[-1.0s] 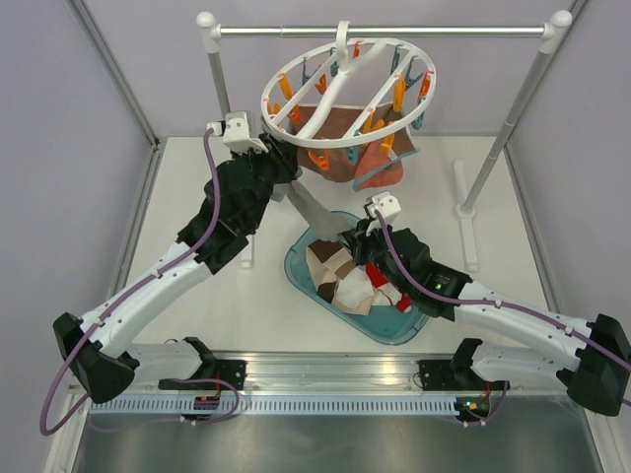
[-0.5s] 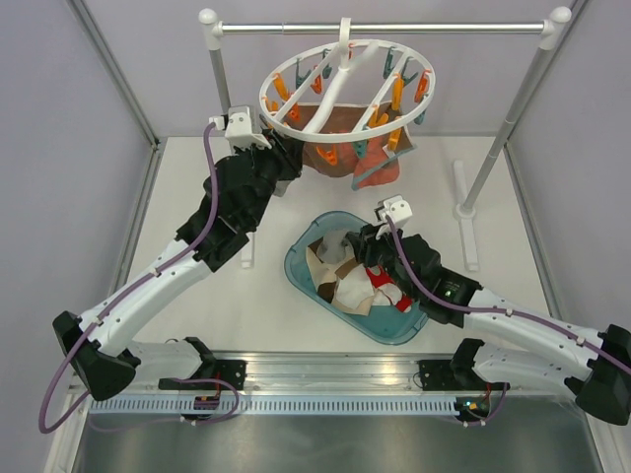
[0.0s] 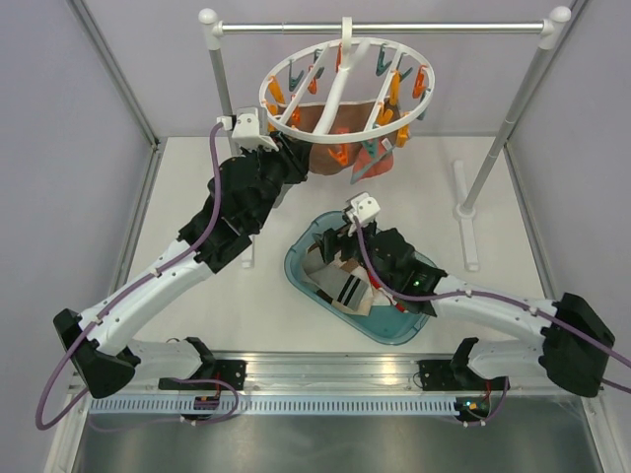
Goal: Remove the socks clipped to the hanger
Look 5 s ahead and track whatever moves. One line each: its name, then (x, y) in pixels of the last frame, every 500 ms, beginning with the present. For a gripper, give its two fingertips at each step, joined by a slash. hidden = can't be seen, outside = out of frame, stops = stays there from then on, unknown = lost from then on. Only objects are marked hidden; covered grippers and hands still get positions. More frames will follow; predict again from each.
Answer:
grey sock with black stripes: (283, 184) (290, 186) hidden hidden (299, 192) (316, 191) (316, 193) (318, 200) (320, 209) (326, 216) (331, 222)
brown cloth: (337, 135) (338, 135) (338, 133) (338, 133) (336, 135) (328, 135) (329, 139) (327, 141) (321, 145) stops
pink cloth with teal trim: (373, 157) (377, 160) (377, 159) (380, 159) (388, 159) (367, 142) (368, 147) (370, 151) (363, 152) (361, 148) (358, 144)
robot's left gripper: (302, 140)/(309, 140) (307, 141)/(315, 141) (308, 142)/(316, 142) (311, 145)/(318, 145) (306, 152)/(324, 153) (292, 166)/(313, 172) (251, 167)/(269, 168) (260, 155)/(278, 156) (262, 146)/(274, 151) (285, 150)/(290, 158) (307, 158)/(313, 167)
robot's right gripper: (314, 234)/(342, 217) (280, 199)/(307, 184) (267, 186)/(290, 176) (282, 192)/(282, 192) (300, 194)/(300, 194) (309, 197)/(309, 197) (318, 203)/(318, 203) (324, 213)/(324, 213) (327, 230)/(327, 230) (331, 241)/(331, 241) (330, 244)/(330, 244)

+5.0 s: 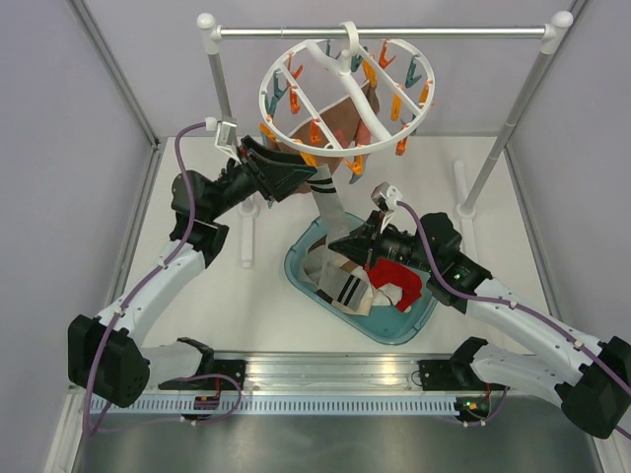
grey sock with black stripes: (331, 223) (331, 223) (331, 223) (331, 224) (351, 270) (351, 273) (350, 275) (352, 275) (366, 275) (390, 278) (392, 279)
pink cloth with teal trim: (358, 144) (358, 144) (361, 144) (360, 143) (360, 144) (364, 146) (368, 148) (374, 151) stops
robot's left gripper: (308, 157)/(314, 166) (305, 152)/(314, 160) (309, 151)/(318, 158) (312, 152)/(315, 154) (311, 149)/(314, 151) (307, 151)/(314, 154) (288, 166)/(302, 172) (234, 196)/(254, 194) (223, 205)/(245, 202) (225, 207)/(248, 204) (227, 210)/(250, 208)
robot's right gripper: (330, 244)/(330, 244) (331, 245)/(331, 245) (331, 246)/(331, 246) (333, 248)/(333, 248) (352, 250)/(352, 250) (363, 251)/(364, 251) (353, 255)/(375, 247) (355, 254)/(380, 245) (373, 257)/(401, 249) (381, 253)/(410, 246) (383, 245)/(413, 237)

